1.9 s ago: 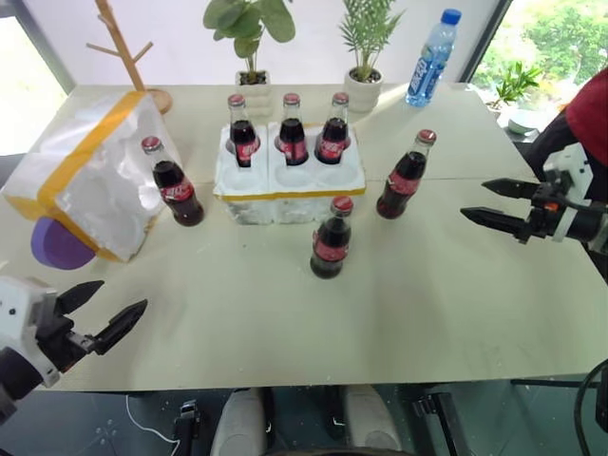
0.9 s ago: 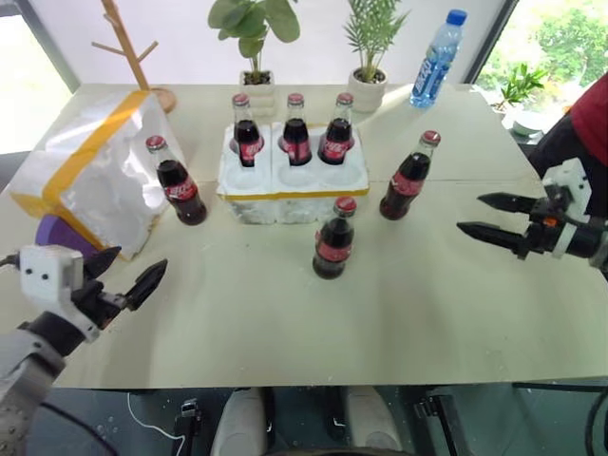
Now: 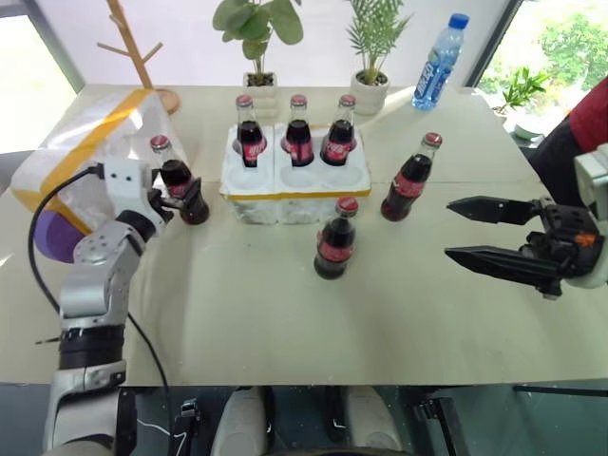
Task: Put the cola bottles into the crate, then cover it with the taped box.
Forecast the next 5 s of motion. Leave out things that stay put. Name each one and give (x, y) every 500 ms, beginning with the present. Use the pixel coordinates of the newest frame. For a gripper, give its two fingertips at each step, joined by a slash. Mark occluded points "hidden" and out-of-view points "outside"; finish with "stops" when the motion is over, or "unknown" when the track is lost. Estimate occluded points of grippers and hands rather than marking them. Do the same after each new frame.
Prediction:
glass cola bottle: (177, 186) (188, 193) (193, 165) (231, 138) (247, 157) (245, 162) stops
glass cola bottle: (334, 242) (334, 242) (334, 242) (334, 242) (334, 242) (334, 242) (334, 242) (333, 225) (324, 141) (304, 135) (294, 158)
left gripper: (160, 169)/(200, 178) (178, 177)/(212, 183) (196, 147)/(225, 160) (237, 123)/(261, 137) (256, 142)/(280, 165) (236, 122)/(251, 159) (242, 184)/(248, 228) (245, 194)/(253, 236) (229, 178)/(249, 213) (215, 170)/(241, 202) (214, 166)/(241, 200)
right gripper: (447, 206)/(444, 251) (437, 201)/(432, 243) (435, 196)/(428, 238) (435, 200)/(425, 238) (432, 202)/(419, 240) (410, 218)/(397, 259) (361, 227)/(344, 262) (332, 215)/(311, 240) (319, 143)/(292, 157) (299, 139)/(275, 154) (311, 150)/(288, 171)

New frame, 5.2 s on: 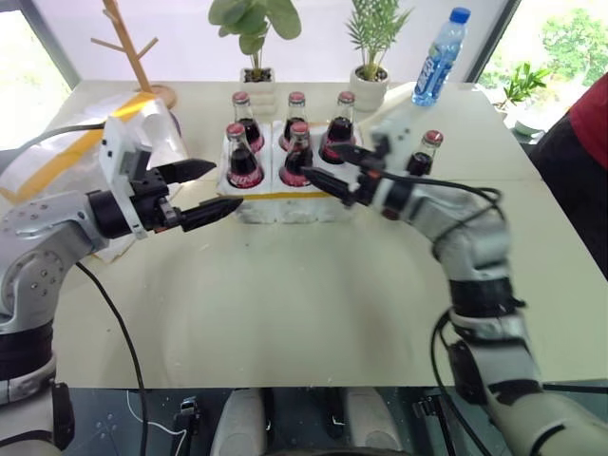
glass cola bottle: (408, 180) (408, 180) (408, 180) (412, 169) (413, 127) (353, 139) (337, 154) (342, 161) stops
white foam box with yellow tape: (95, 178) (95, 178) (95, 178) (95, 178) (95, 178) (95, 178) (95, 178) (95, 178) (95, 178) (95, 178) (127, 120)
left gripper: (217, 165)/(243, 199) (236, 170)/(258, 205) (250, 170)/(269, 206) (243, 167)/(264, 203) (236, 165)/(258, 201) (231, 169)/(256, 202) (213, 166)/(239, 200) (160, 160)/(186, 197) outside (17, 217)/(54, 242) (41, 143)/(73, 162)
right gripper: (326, 146)/(300, 170) (404, 189)/(374, 209) (440, 176)/(404, 190) (416, 157)/(382, 170) (410, 122)/(375, 135) (349, 138)/(317, 154) (344, 147)/(318, 166) (369, 127)/(352, 159) (373, 122)/(366, 165) (374, 132)/(370, 181) (391, 139)/(383, 187)

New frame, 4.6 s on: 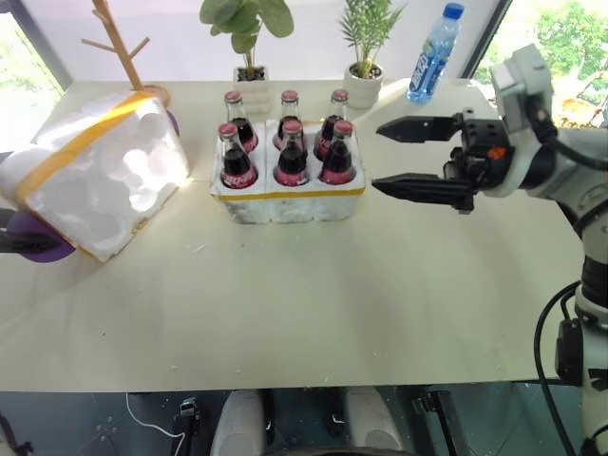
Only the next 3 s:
white foam box with yellow tape: (95, 178) (135, 106) (174, 34) (264, 37) (292, 81) (298, 111) (298, 132)
left gripper: (21, 215)/(62, 243) (46, 125)/(76, 142) (71, 36)/(89, 41) (140, 34)/(152, 47) (180, 71)/(187, 89) (169, 107)/(180, 124) (110, 185)/(137, 197)
right gripper: (375, 131)/(371, 182) (395, 141)/(386, 188) (414, 152)/(401, 193) (421, 154)/(404, 189) (417, 158)/(398, 189) (419, 167)/(400, 196) (432, 179)/(413, 205)

